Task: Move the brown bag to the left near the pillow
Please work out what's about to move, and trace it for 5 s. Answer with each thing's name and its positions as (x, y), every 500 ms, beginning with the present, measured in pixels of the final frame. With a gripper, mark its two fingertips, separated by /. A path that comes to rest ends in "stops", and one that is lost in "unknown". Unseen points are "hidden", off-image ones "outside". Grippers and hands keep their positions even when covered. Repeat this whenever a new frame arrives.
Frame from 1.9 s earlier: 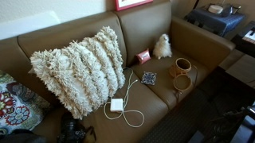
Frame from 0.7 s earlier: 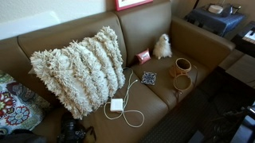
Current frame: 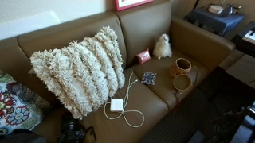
gripper: outside outside outside outside outside outside outside outside (239, 13)/(226, 26) (220, 41)/(211, 51) (208, 57)/(203, 67)

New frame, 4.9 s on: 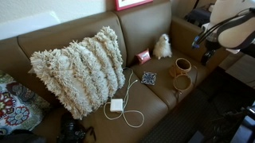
gripper: (211, 54)/(204, 64) (202, 60)/(198, 70) (193, 50)/(189, 60) (190, 50)/(187, 60) (187, 56)/(184, 66) (183, 54)/(180, 64) (178, 57)/(176, 66) (181, 54)/(178, 63) (179, 55)/(177, 64) (181, 67)/(179, 76) (185, 68)/(182, 75)

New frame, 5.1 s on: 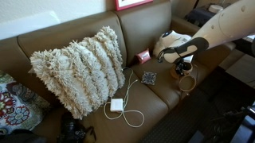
brown woven bag with lid and strap: (184, 76) (186, 74) (182, 72) (175, 67) (171, 66) (166, 68) (165, 71) (166, 72) (164, 71) (162, 70) (153, 70)
gripper: (185, 69)/(183, 75) (184, 71)/(184, 73) (181, 68)/(180, 70) (172, 65)/(171, 67) (170, 65)/(169, 67) (171, 74)/(170, 77) (168, 80)/(169, 83) (166, 76)/(168, 78) (167, 74)/(168, 76) (166, 73)/(167, 76) (160, 76)/(161, 78)

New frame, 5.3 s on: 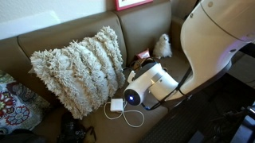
brown woven bag with lid and strap: (147, 70) (144, 68) (142, 70) (142, 75) (142, 77) stops
gripper: (151, 74)/(152, 77) (145, 69)/(145, 72) (144, 69)/(144, 73) (143, 65)/(145, 75) (144, 60)/(146, 72) (157, 51)/(156, 65) (181, 47)/(178, 63) (197, 46)/(193, 63) (203, 45)/(198, 62) stops

